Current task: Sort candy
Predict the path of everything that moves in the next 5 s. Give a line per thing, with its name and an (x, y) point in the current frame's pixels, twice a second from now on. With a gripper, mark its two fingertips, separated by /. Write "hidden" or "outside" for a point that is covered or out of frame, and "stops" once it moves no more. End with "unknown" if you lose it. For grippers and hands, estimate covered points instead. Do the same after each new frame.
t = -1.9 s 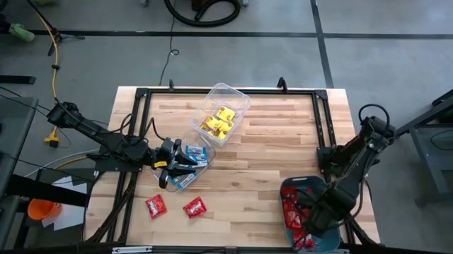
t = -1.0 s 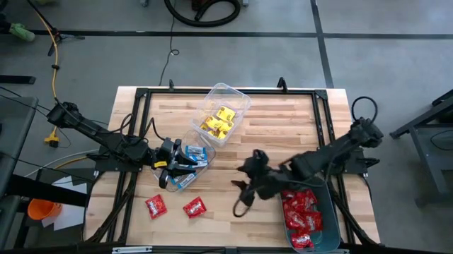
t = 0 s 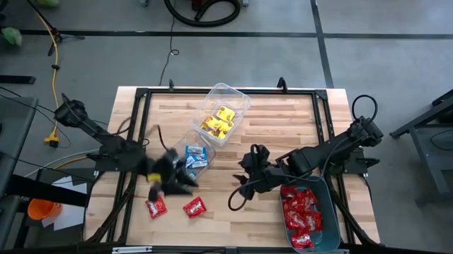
red candy packet: (195, 207) (195, 207) (195, 207) hidden (225, 169) (268, 185) (298, 192) (300, 192) (295, 193) (290, 195) (290, 195)
robot's left gripper: (199, 183)/(194, 190) (196, 204)/(191, 216) (198, 207)/(193, 216) (196, 210)/(196, 211) (223, 172)/(223, 172) (267, 186)/(267, 186) (297, 195)/(297, 195) (300, 192)/(300, 196) (292, 185)/(290, 196) (224, 161)/(225, 171) (168, 199)/(167, 210)
robot's right gripper: (233, 175)/(238, 163) (239, 173)/(244, 162) (251, 167)/(257, 156) (252, 168)/(258, 157) (262, 152)/(269, 141) (267, 142)/(275, 131) (267, 137)/(275, 127) stops

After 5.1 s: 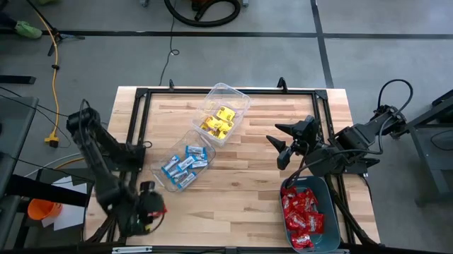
red candy packet: (156, 206) (156, 206) (159, 208) (175, 204) (204, 185) (238, 179) (278, 190) (298, 206) stops
robot's left gripper: (161, 203)/(160, 214) (155, 205)/(155, 215) (151, 217)/(151, 218) (177, 196)/(177, 196) (216, 176)/(216, 176) (218, 172)/(218, 174) (197, 148)/(196, 155) (200, 158)/(200, 164) (192, 143)/(191, 149) (182, 132)/(181, 139) (179, 135)/(179, 135)
robot's right gripper: (267, 135)/(275, 125) (267, 135)/(275, 125) (265, 134)/(273, 125) (250, 170)/(253, 157) (219, 178)/(220, 163) (220, 175)/(220, 174) (262, 174)/(262, 173) (304, 201)/(304, 201) (303, 206)/(309, 198) (279, 192)/(282, 180) (276, 174)/(279, 166)

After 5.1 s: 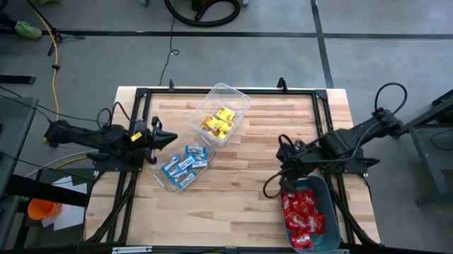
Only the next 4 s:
robot's right gripper: (278, 173)/(280, 167) (288, 172)/(288, 172) (285, 158)/(285, 158) (285, 150)/(285, 150) stops

